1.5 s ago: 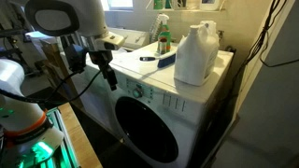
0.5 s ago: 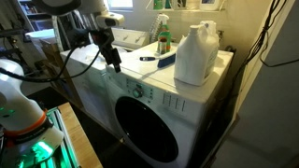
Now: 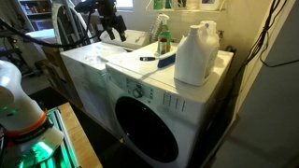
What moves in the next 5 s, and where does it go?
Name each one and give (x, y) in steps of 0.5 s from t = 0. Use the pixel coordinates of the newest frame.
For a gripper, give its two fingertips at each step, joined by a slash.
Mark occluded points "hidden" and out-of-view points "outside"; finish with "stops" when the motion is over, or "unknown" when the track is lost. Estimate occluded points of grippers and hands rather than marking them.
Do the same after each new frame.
gripper: (124, 41)/(114, 40) (134, 39)/(124, 38) (136, 39)/(126, 38) (143, 39)/(133, 38) (156, 43)/(147, 41) (163, 44)/(153, 42) (163, 44)/(154, 43) (165, 44)/(155, 42) (167, 46)/(158, 44) (168, 47)/(159, 45) (167, 48)/(162, 47)

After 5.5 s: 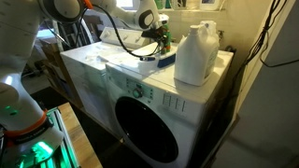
small clear jar: (163, 46) (157, 40) (148, 39) (133, 35) (118, 36) (114, 38) (112, 40) (110, 41) (112, 45) (112, 48) (112, 49)
gripper: (166, 47)/(161, 46) (160, 42)/(155, 42) (151, 41)/(146, 41) (136, 35)/(130, 35) (121, 39)/(115, 39) (117, 41)/(111, 41) (116, 41)/(110, 41) (113, 42)/(108, 43) (115, 46)/(110, 46) (115, 48)/(110, 49) (115, 48)/(109, 50)

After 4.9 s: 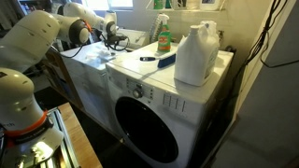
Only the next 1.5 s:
gripper: (115, 49)/(109, 50) (116, 48)/(107, 49) (113, 42)/(104, 43) (112, 37)/(101, 37)

